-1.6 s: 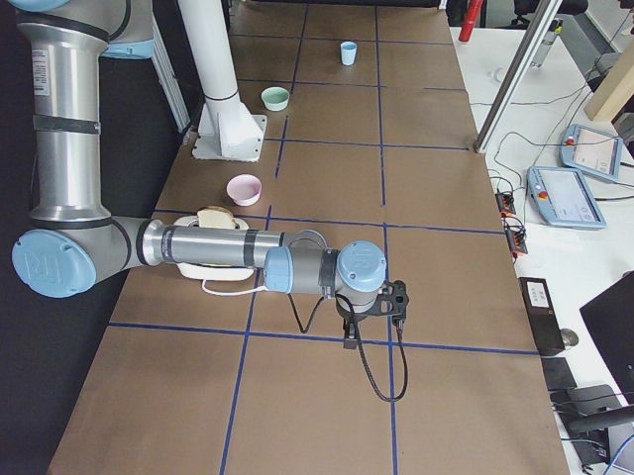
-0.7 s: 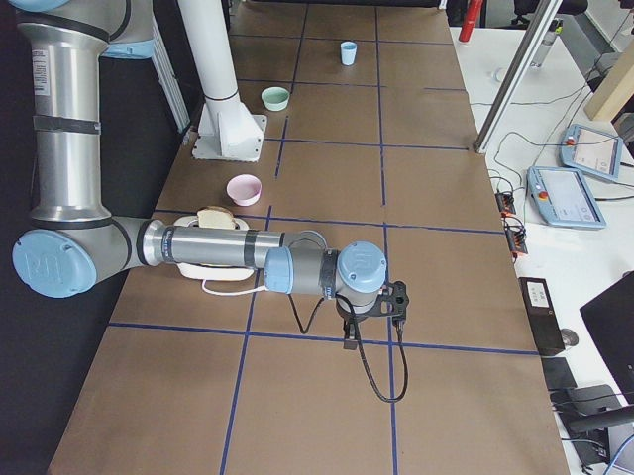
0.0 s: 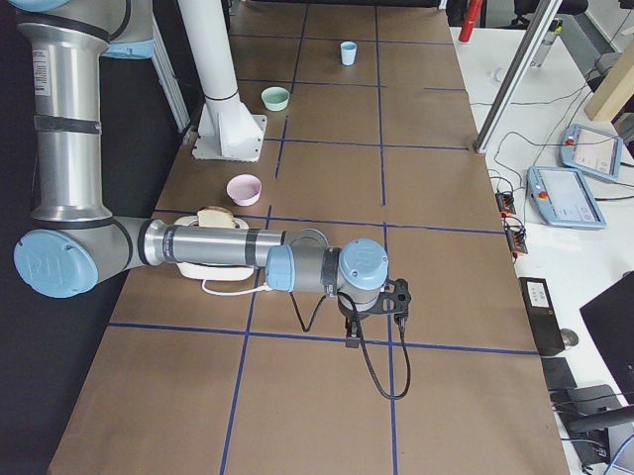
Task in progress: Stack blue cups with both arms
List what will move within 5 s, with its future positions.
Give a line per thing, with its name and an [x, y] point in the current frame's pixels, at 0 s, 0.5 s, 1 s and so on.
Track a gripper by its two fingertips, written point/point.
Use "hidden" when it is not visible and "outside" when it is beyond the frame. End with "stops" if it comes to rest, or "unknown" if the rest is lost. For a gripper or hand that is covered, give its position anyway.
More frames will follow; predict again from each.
light blue cup: [348, 53] [348, 53] [348, 53] [348, 53] [348, 53] [348, 53] [348, 53] [348, 50] [348, 58] [345, 89] [343, 116]
robot's left gripper: outside outside/[353, 1] [350, 10]/[350, 18] [346, 32]/[347, 39] [343, 40]/[344, 47] [343, 44]/[343, 52] [343, 48]/[343, 54] [343, 50]/[343, 50] [350, 49]/[350, 49] [344, 87]/[344, 87] [337, 113]/[338, 113]

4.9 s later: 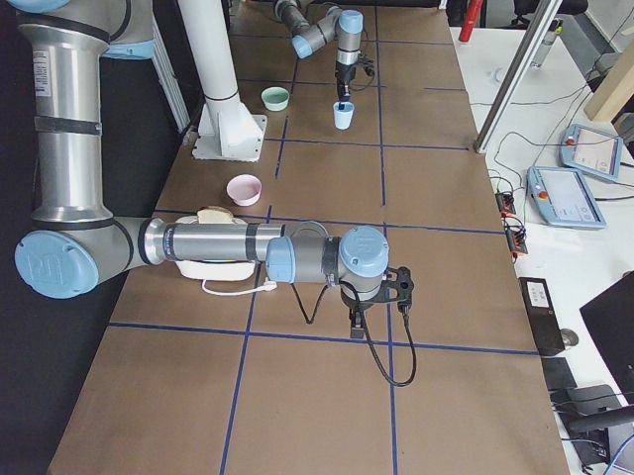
light blue cup: [343, 116] [342, 122] [341, 128] stops
light blue cup: hidden hidden hidden hidden [337, 270] [337, 270] [337, 270] [337, 270] [338, 270] [349, 245] [363, 212]
robot's left gripper: [338, 111]/[338, 111] [336, 126]/[336, 126] [335, 127]/[336, 130] [335, 113]/[339, 123] [335, 80]/[339, 89] [332, 52]/[334, 61] [329, 44]/[331, 52] [328, 43]/[331, 52] [328, 42]/[330, 51] [327, 41]/[329, 49] [329, 35]/[329, 44]
robot's right gripper: [357, 293]/[356, 329] [357, 291]/[356, 327] [357, 290]/[357, 326] [360, 286]/[360, 322] [359, 271]/[363, 305] [351, 259]/[350, 289] [345, 261]/[343, 290] [340, 264]/[338, 292] [340, 268]/[339, 285] [342, 269]/[342, 270] [359, 224]/[359, 225]

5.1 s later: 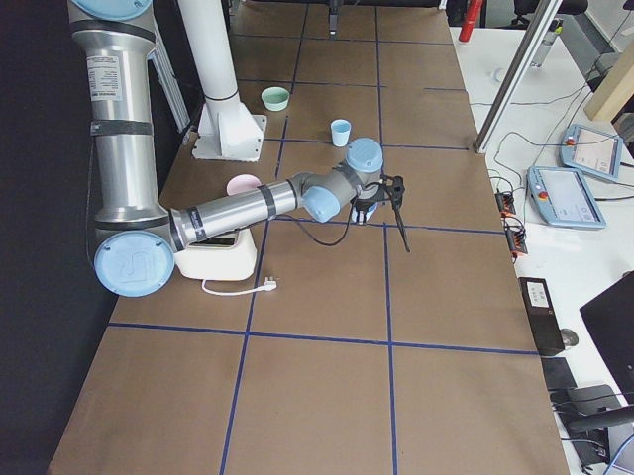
light blue cup: [366, 207] [362, 168] [359, 129] [353, 111] [343, 110] [341, 120] [341, 130] stops
robot's left gripper: [330, 33]/[330, 42] [339, 17]/[336, 27] [345, 10]/[341, 21] [346, 9]/[342, 21] [347, 8]/[343, 19] [347, 8]/[344, 19] [347, 8]/[344, 19] [347, 8]/[344, 19] [348, 6]/[345, 18] [351, 0]/[348, 10] outside
robot's right gripper: [362, 215]/[362, 216] [376, 157]/[376, 158] [362, 120]/[361, 121] [352, 114]/[352, 115] [342, 114]/[342, 115] [338, 118]/[338, 119] [340, 114]/[338, 122] [343, 105]/[340, 122] [353, 110]/[352, 128] [365, 140]/[370, 160] [370, 193]/[378, 216]

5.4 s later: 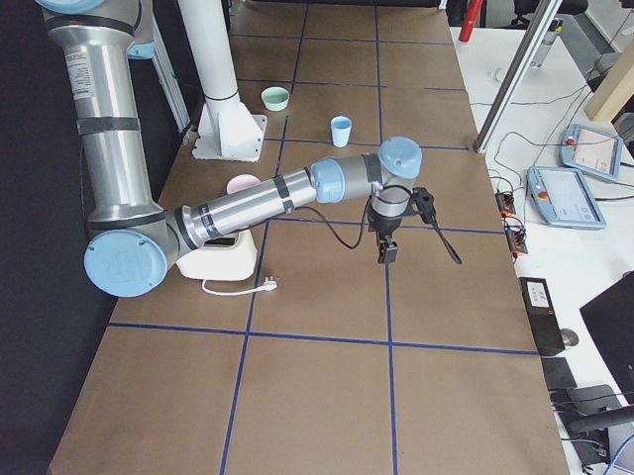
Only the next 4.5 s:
robot's right gripper: [372, 232]/[381, 260] [370, 284]/[377, 318] [346, 308]/[347, 343] stops

